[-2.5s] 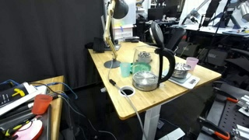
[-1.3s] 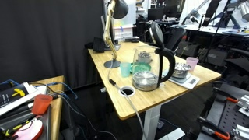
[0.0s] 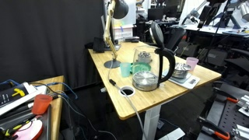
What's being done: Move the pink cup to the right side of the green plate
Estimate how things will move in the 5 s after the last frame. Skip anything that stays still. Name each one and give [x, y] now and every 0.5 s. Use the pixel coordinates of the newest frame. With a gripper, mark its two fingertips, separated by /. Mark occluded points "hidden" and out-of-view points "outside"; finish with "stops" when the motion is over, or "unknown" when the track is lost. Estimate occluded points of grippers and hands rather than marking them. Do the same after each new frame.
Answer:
gripper: [206, 25]/[199, 28] [206, 25]/[199, 28] [203, 35]/[194, 38] [197, 45]/[188, 48] [197, 45]/[187, 48] [197, 45]/[187, 48] [191, 51]/[179, 54] [189, 53]/[177, 55] [194, 55]/[181, 57] [195, 61]/[183, 64] [193, 64]/[183, 66]

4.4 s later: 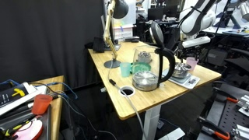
pink cup: [191, 64] [191, 64] [192, 64] [193, 62] [185, 55] [173, 48] [167, 45] [165, 45] [165, 45] [163, 47] [156, 54]
gripper: [195, 60]/[182, 63] [194, 63]/[182, 66] [189, 64]/[184, 65] [189, 63]/[188, 63] [184, 56]/[183, 56] [170, 49]/[169, 49] [158, 45]/[157, 45] [158, 48]/[157, 48] [158, 48]/[157, 48] [156, 48]/[156, 48] [152, 54]/[151, 54]

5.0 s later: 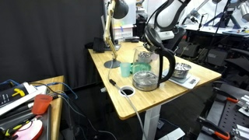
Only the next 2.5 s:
pink cup: [156, 54] [156, 59] [160, 63] stops
black kettle lid: [153, 37] [152, 38] [150, 41] [150, 41] [151, 39] [153, 37]
gripper: [152, 54]/[151, 54] [153, 59]/[152, 59] [156, 65]/[156, 65] [158, 64]/[154, 65] [158, 63]/[154, 65] [168, 50]/[159, 54]

